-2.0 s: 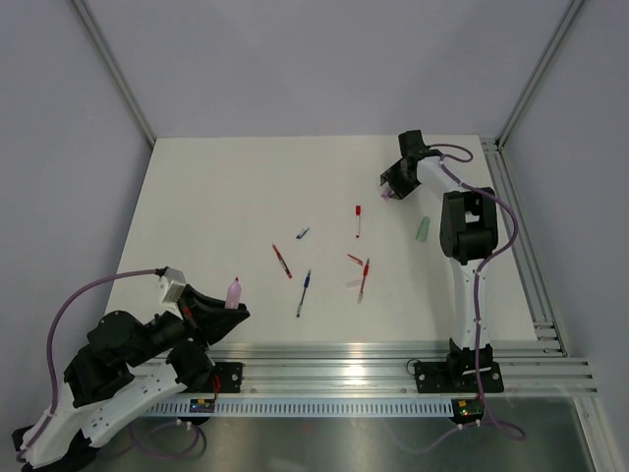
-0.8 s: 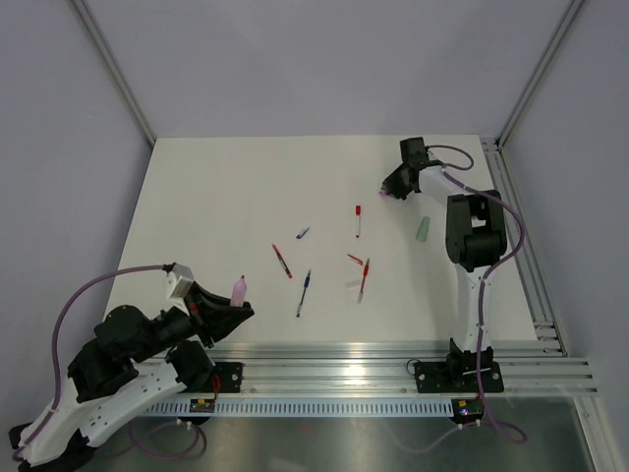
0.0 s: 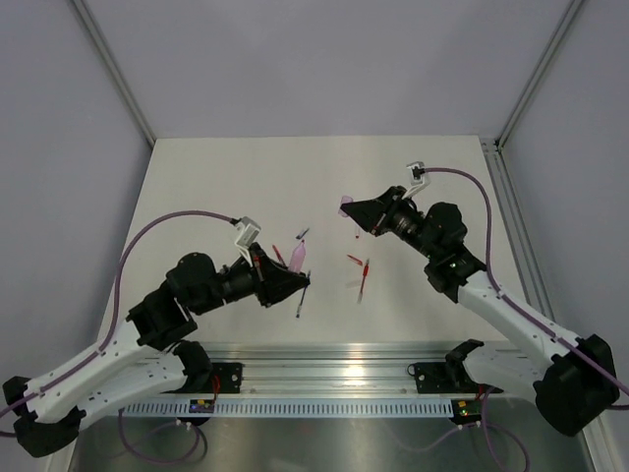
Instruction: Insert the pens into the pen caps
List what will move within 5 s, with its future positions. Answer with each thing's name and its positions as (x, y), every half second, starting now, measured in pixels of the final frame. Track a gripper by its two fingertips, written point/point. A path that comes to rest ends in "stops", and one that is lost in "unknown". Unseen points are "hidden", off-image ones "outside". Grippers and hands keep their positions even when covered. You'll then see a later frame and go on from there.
pink highlighter body: (297, 258) (336, 226) (331, 226) (334, 229) (336, 232) (337, 235) (334, 245) (329, 259) (325, 268) (325, 257) (331, 232)
pink highlighter cap: (345, 206) (364, 211) (362, 200) (346, 202) (345, 209) (344, 217) (340, 226) (334, 240) (329, 251) (333, 244) (340, 220)
robot's left gripper: (307, 276)/(309, 279) (347, 245)/(349, 248) (343, 247)/(344, 249) (345, 250)/(346, 252) (345, 251)/(346, 253) (346, 254)/(347, 257) (343, 264)/(344, 267) (340, 277)/(340, 279) (334, 290)/(334, 292) (329, 283)/(330, 284) (334, 243)/(336, 248)
robot's right gripper: (344, 205)/(347, 204) (364, 210)/(365, 209) (361, 200)/(362, 198) (346, 200)/(346, 198) (340, 206)/(340, 204) (343, 216)/(344, 214) (338, 227)/(339, 225) (333, 243)/(334, 241) (324, 258)/(325, 256) (324, 266)/(326, 264) (343, 215)/(343, 215)

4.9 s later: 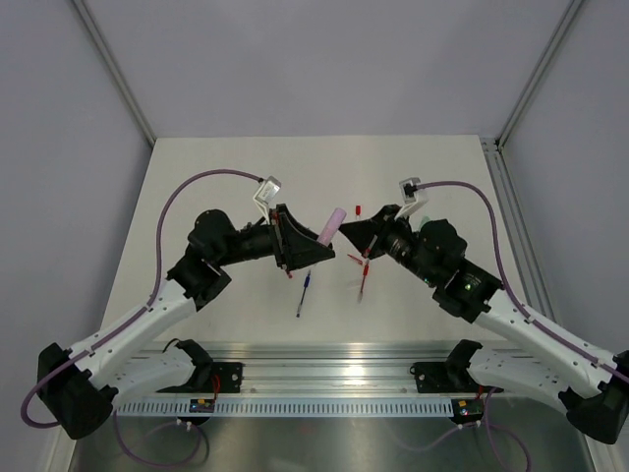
pink highlighter body: (328, 231) (339, 234) (329, 226) (332, 225) (330, 215) (357, 212) (376, 216) (377, 223) stops
pink highlighter cap: (336, 218) (353, 226) (343, 217) (347, 216) (353, 198) (369, 197) (378, 202) (376, 210) stops
robot's left gripper: (332, 245)/(335, 251) (335, 242)/(336, 244) (323, 233)/(324, 235) (329, 235)/(330, 237) (327, 232)/(339, 246) (302, 218)/(324, 232) (298, 218)/(322, 232) (302, 219)/(328, 230) (307, 248)/(332, 255) (297, 297)/(305, 300) (299, 299)/(308, 302)
robot's right gripper: (340, 227)/(340, 227) (348, 226)/(350, 226) (348, 250)/(360, 239) (330, 227)/(338, 217) (339, 199)/(342, 198) (377, 194)/(381, 195) (376, 205)/(380, 206) (370, 214)/(385, 216) (370, 206)/(388, 212) (373, 223)/(388, 228) (371, 217)/(384, 221)

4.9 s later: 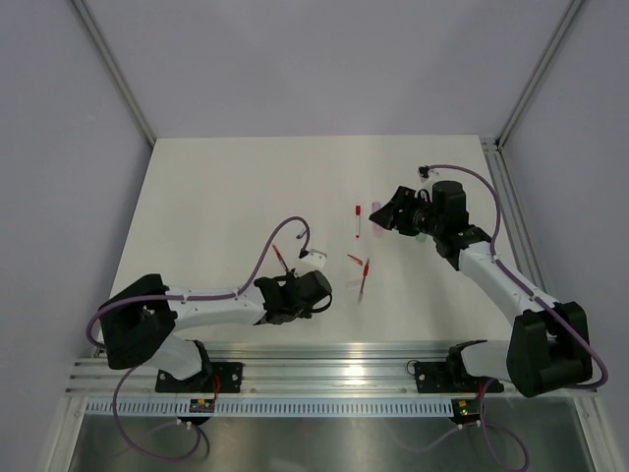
blue pen: hidden hidden hidden (309, 259) (317, 251) (313, 252) (308, 254) (293, 256) (274, 259) (257, 262) (256, 262)
robot's left gripper: (298, 299)/(307, 302) (302, 299)/(312, 302) (305, 300)/(306, 301) (307, 268)/(308, 268) (316, 259)/(317, 259) (320, 264)/(327, 266) (322, 266)/(324, 266) (303, 264)/(305, 265) (276, 269)/(278, 269) (268, 269)/(269, 270) (267, 269)/(269, 269)
robot's right gripper: (371, 217)/(385, 221) (368, 219)/(382, 222) (367, 216)/(382, 219) (336, 230)/(355, 221) (316, 242)/(327, 236) (308, 246)/(308, 246) (305, 248)/(305, 248) (306, 251)/(315, 242) (305, 234)/(314, 234) (302, 227)/(318, 229) (296, 233)/(308, 235)

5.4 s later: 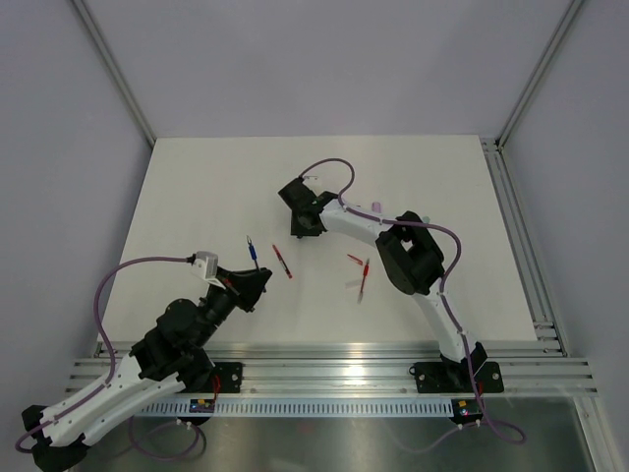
blue pen cap: (303, 233) hidden hidden hidden hidden hidden hidden (316, 299) stops
robot's right gripper: (299, 233)/(307, 233) (307, 241)/(309, 241) (321, 279)/(323, 278) (313, 288)/(325, 279) (306, 286)/(319, 276) (302, 291)/(311, 285) (303, 299)/(313, 292) (327, 299)/(334, 299) (315, 293)/(324, 295) (316, 291)/(322, 292) (313, 294)/(319, 294)

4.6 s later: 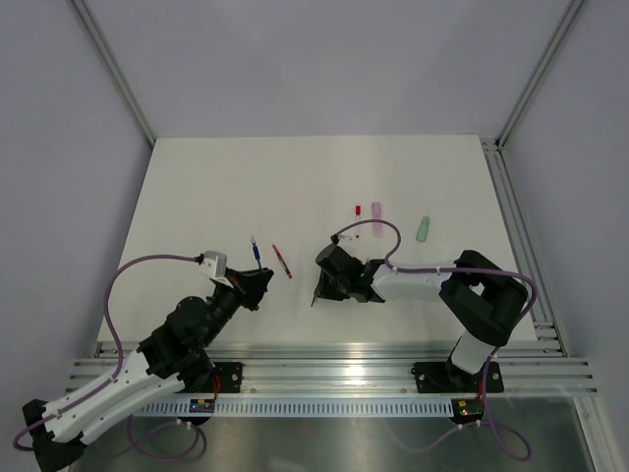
blue pen: (258, 264) (256, 264) (255, 264) (256, 264) (259, 263) (270, 270) (280, 277) (284, 285) (285, 290) (282, 285) (276, 274)
blue pen cap: (313, 300) (312, 301) (312, 302) (311, 303) (312, 303) (312, 282) (313, 261) (293, 251) (281, 251) (257, 235) (206, 201)
robot's left gripper: (269, 269)/(271, 270) (268, 269)/(270, 269) (267, 269)/(269, 269) (267, 269)/(269, 269) (269, 269)/(271, 270) (283, 279)/(284, 280) (291, 287)/(293, 288) (299, 297)/(300, 298) (297, 300)/(298, 301) (297, 301)/(297, 302) (285, 289)/(286, 290)
robot's right gripper: (317, 292)/(322, 293) (312, 294)/(318, 295) (313, 295)/(317, 296) (311, 296)/(313, 296) (316, 298)/(316, 298) (314, 288)/(314, 288) (316, 259)/(316, 259) (292, 244)/(292, 244) (286, 247)/(286, 247) (287, 246)/(287, 246) (315, 244)/(315, 244)

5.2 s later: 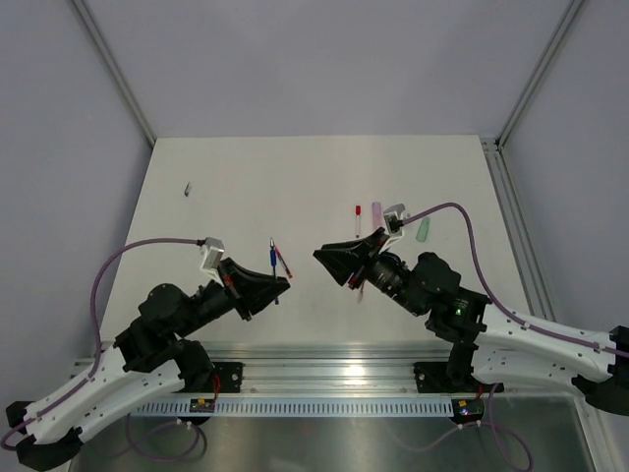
blue pen: (274, 270) (293, 273) (306, 271) (336, 267) (358, 274) (358, 284) (350, 282) (346, 276) stops
robot's left gripper: (287, 280)/(289, 282) (304, 283)/(306, 285) (312, 286)/(313, 288) (289, 253)/(305, 261) (222, 190)/(237, 183) (175, 189)/(192, 177) (171, 178)/(188, 167) (175, 185)/(191, 176) (173, 180)/(188, 171) (176, 185)/(188, 178) (176, 185)/(184, 180)
robot's right gripper: (315, 251)/(322, 246) (296, 265)/(314, 251) (294, 259)/(295, 258) (342, 237)/(342, 237) (357, 261)/(357, 261) (353, 269)/(353, 269) (342, 267)/(342, 267) (340, 261)/(340, 261) stops

